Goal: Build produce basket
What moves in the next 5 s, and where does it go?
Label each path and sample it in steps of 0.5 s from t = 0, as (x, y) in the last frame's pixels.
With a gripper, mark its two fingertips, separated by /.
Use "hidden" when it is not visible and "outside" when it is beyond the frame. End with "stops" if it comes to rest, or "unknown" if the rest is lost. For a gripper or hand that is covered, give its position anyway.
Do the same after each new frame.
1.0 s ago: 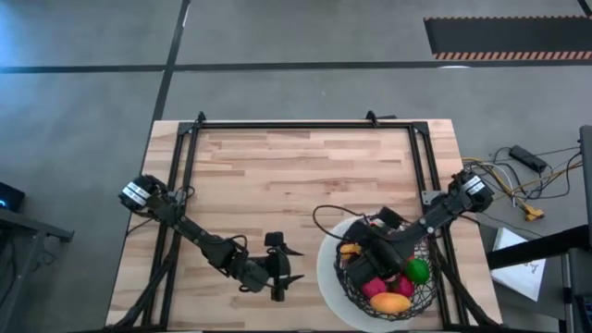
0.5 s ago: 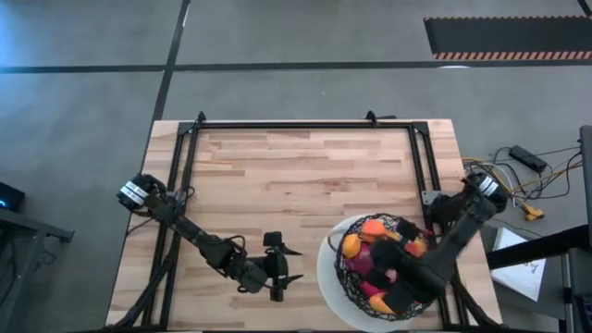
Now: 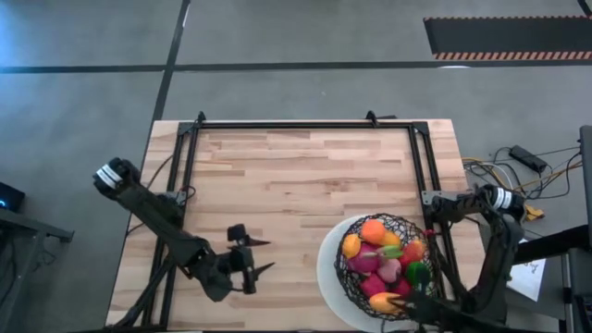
robot's left gripper: (271, 243)/(275, 261) (269, 228)/(275, 245) (257, 198)/(262, 211) (240, 174)/(240, 174) (233, 182)/(233, 182) (234, 186)/(234, 186) (237, 191)/(237, 191) (239, 190)/(239, 190) (241, 191)/(241, 191) (241, 192)/(241, 192) (233, 184)/(233, 184)
robot's right gripper: (387, 299)/(387, 299) (349, 314)/(349, 314) (360, 231)/(360, 231) (383, 211)/(383, 211) (378, 210)/(378, 210) (373, 194)/(373, 194) (373, 190)/(373, 190) (372, 198)/(372, 198) stops

